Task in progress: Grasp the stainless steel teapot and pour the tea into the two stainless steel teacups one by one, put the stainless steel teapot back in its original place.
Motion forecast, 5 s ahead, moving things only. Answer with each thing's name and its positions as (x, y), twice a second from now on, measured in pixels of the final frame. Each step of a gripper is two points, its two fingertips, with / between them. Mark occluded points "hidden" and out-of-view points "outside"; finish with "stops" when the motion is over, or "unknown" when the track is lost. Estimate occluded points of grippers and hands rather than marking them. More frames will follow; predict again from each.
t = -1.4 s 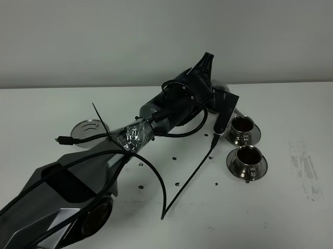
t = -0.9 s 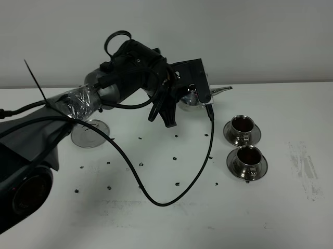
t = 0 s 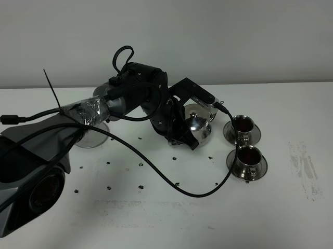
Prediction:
stainless steel teapot: (194, 125) (182, 117) (126, 110) (92, 114) (80, 122) (84, 121) (85, 123) stops
black robot gripper: (172, 137)/(178, 141) (159, 129)/(166, 132) (103, 124)/(110, 128) (73, 132)/(81, 135) (64, 142)/(71, 144) (69, 141)/(76, 142) (70, 142)/(77, 144) (70, 144)/(77, 146) (72, 140)/(81, 142) (57, 142)/(77, 138) outside

